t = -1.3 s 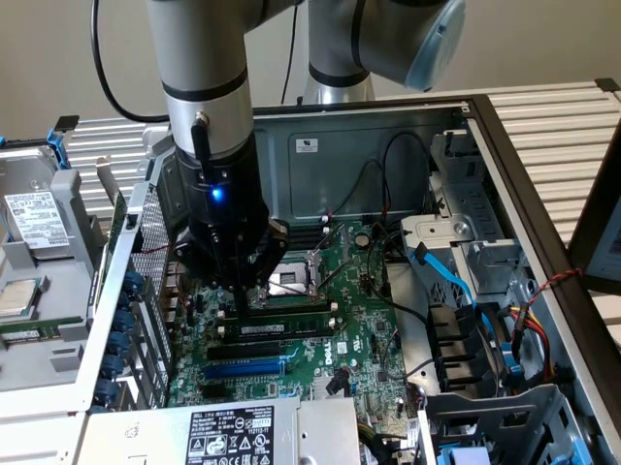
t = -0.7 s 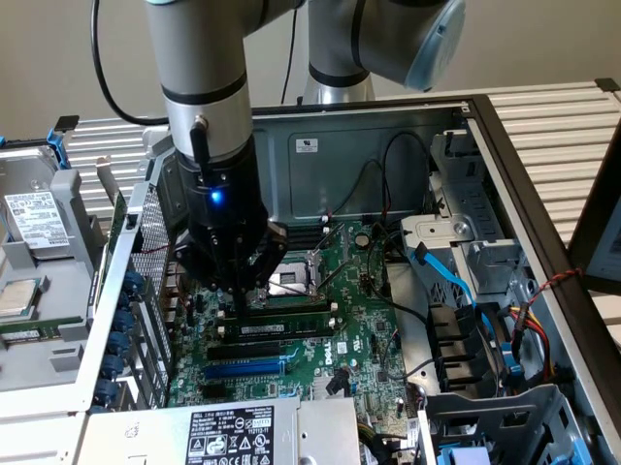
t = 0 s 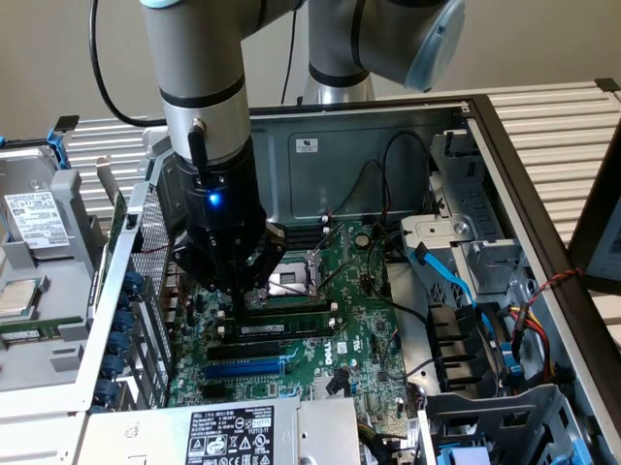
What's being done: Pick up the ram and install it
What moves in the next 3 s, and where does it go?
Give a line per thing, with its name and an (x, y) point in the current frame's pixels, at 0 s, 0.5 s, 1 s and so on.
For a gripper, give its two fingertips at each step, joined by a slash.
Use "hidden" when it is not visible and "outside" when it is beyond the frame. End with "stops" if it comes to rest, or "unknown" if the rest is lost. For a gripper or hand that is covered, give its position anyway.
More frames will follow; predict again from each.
black robot gripper: (241, 318)/(241, 312) (241, 319)/(241, 313) (243, 318)/(243, 312) (249, 315)/(249, 309) (255, 311)/(255, 305) (262, 308)/(262, 302) (268, 304)/(268, 298)

